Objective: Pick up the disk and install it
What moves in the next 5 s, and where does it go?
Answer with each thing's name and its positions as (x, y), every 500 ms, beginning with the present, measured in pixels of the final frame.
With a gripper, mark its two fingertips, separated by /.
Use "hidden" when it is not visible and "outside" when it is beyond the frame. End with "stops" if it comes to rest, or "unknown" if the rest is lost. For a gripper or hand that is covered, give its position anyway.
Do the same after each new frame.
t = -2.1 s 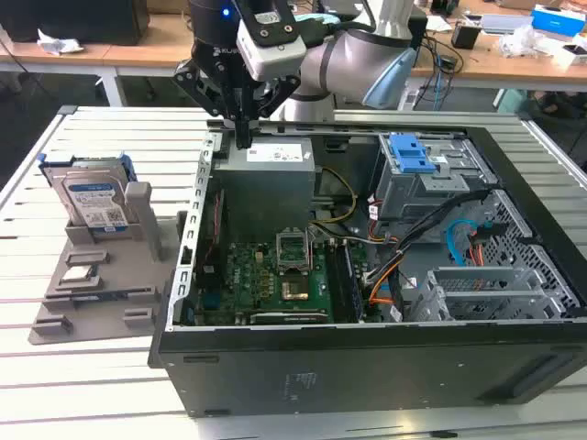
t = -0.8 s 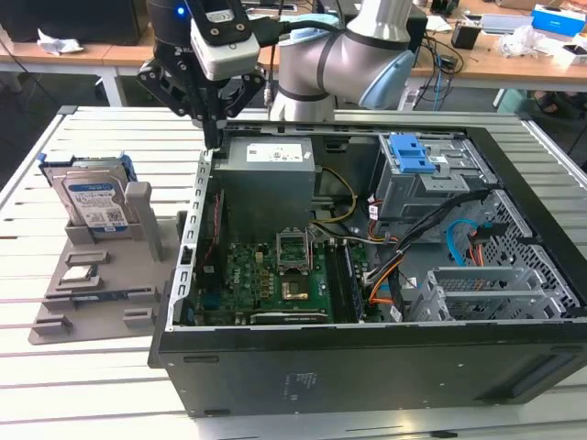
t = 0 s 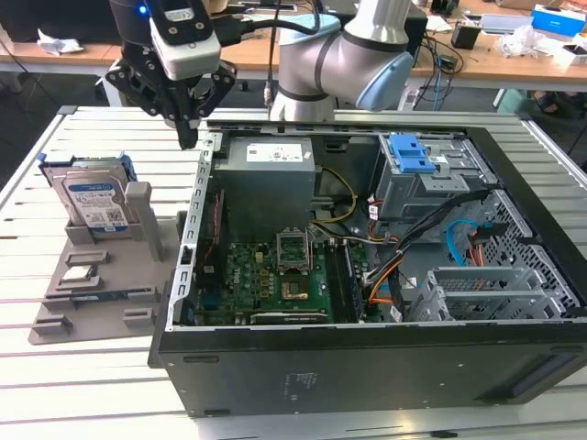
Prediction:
black robot gripper: (184, 148)/(192, 148) (175, 148)/(183, 148) (166, 148)/(174, 148) (159, 148)/(166, 148) (149, 148)/(156, 148) (139, 148)/(147, 148) (130, 148)/(137, 147) (120, 148)/(128, 147) (111, 148)/(119, 147) (101, 148)/(109, 147) (91, 148)/(99, 147)

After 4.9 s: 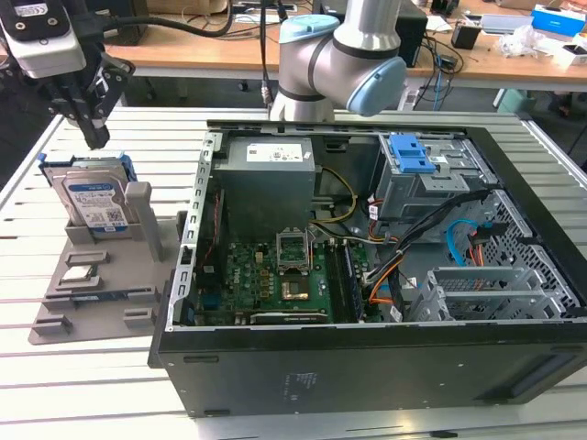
black robot gripper: (94, 148)/(102, 147) (81, 148)/(89, 147) (71, 148)/(79, 147) (62, 148)/(71, 147) (52, 148)/(60, 147) (42, 148)/(49, 147) (32, 148)/(40, 147) (22, 148)/(30, 147) (9, 148)/(16, 147) (3, 148)/(10, 147) (0, 148)/(6, 147)

